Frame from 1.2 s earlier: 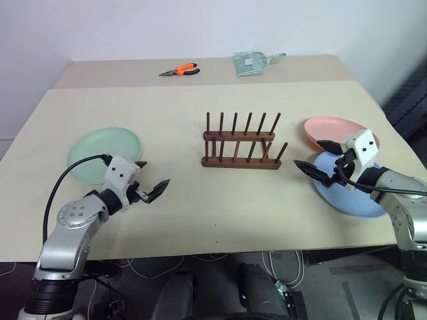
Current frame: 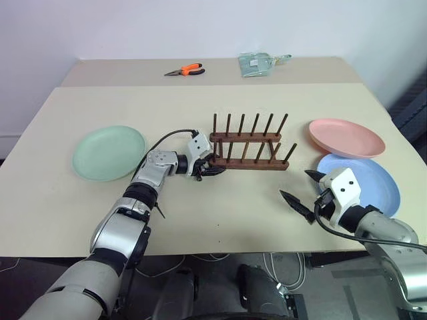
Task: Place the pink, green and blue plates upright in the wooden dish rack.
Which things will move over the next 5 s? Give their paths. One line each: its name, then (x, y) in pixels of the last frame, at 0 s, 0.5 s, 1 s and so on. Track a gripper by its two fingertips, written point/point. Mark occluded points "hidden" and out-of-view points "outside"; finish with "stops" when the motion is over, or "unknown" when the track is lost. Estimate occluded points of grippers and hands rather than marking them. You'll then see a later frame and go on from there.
wooden dish rack: (250, 145) (250, 165) (250, 166) (249, 154) (247, 141) stops
pink plate: (346, 138) (346, 138) (346, 138) (346, 138) (346, 138) (345, 122) (335, 87) (296, 87) (288, 119) stops
green plate: (108, 155) (108, 155) (108, 155) (108, 155) (108, 155) (108, 155) (108, 155) (108, 155) (108, 155) (110, 153) (141, 116)
left gripper: (218, 155)/(226, 169) (215, 178)/(220, 196) (218, 187)/(222, 201) (217, 181)/(221, 187) (216, 168)/(221, 173) (223, 174)/(228, 179) (222, 174)/(227, 180) (219, 172)/(225, 179) (185, 169)/(197, 177) (71, 164)/(83, 159) (101, 125)/(106, 123)
right gripper: (280, 190)/(304, 171) (288, 205)/(310, 182) (284, 195)/(296, 183) (277, 179)/(282, 176) (305, 159)/(309, 156) (343, 136)/(349, 134) (325, 117)/(335, 113) (289, 103)/(302, 99) (278, 114)/(301, 98) (222, 152)/(236, 111) (204, 155)/(217, 115)

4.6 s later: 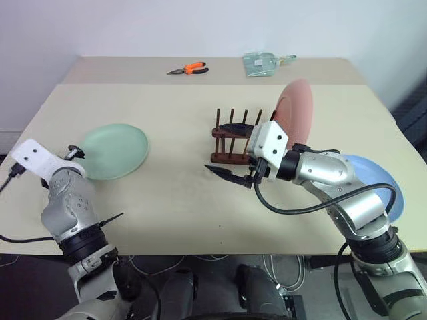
green plate: (112, 151) (149, 107) (186, 82) (224, 72) (255, 69) (263, 80) (256, 94) (256, 113) (257, 118) stops
blue plate: (357, 187) (357, 187) (357, 187) (357, 187) (357, 187) (357, 187) (357, 187) (357, 187) (359, 187) (386, 109) (323, 69)
left gripper: (73, 165)/(79, 161) (108, 115)/(113, 113) (147, 81)/(151, 80) (150, 86)/(164, 85) (153, 127)/(177, 135) (191, 158)/(210, 171) (192, 161)/(211, 174) (201, 163)/(219, 178) (210, 164)/(227, 181) (209, 162)/(225, 179) (189, 156)/(207, 171)
right gripper: (205, 165)/(218, 126) (204, 152)/(217, 112) (208, 137)/(214, 111) (222, 112)/(226, 108) (245, 91)/(255, 90) (254, 87)/(262, 87) (246, 96)/(258, 94) (284, 115)/(312, 99) (313, 165)/(334, 153) (345, 122)/(356, 119) (301, 66)/(312, 65)

